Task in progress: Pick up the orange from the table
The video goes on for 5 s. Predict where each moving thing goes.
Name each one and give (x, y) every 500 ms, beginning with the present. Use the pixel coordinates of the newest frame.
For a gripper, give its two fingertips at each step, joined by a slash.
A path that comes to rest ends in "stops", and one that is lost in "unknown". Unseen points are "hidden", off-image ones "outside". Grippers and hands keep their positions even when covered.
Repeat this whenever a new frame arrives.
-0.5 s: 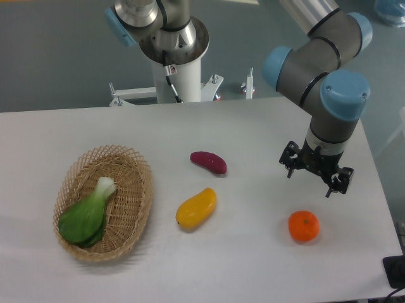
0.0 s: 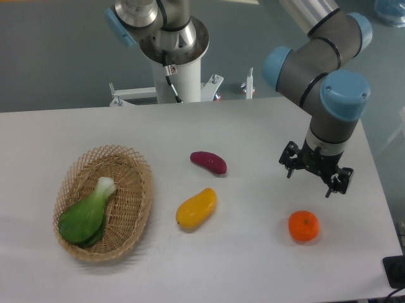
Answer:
orange: (304, 226) (304, 226) (304, 226) (304, 226) (304, 226) (304, 226) (304, 226) (304, 227) (307, 224) (313, 211) (317, 206)
gripper: (327, 193)/(291, 175) (322, 197)/(285, 184) (321, 217)/(284, 207) (322, 225)/(287, 210) (325, 234)/(292, 216) (315, 232)/(284, 214) (322, 230)/(291, 212) (316, 229)/(296, 218) (320, 225)/(298, 214) (326, 208)/(304, 197) (333, 209)/(309, 197)

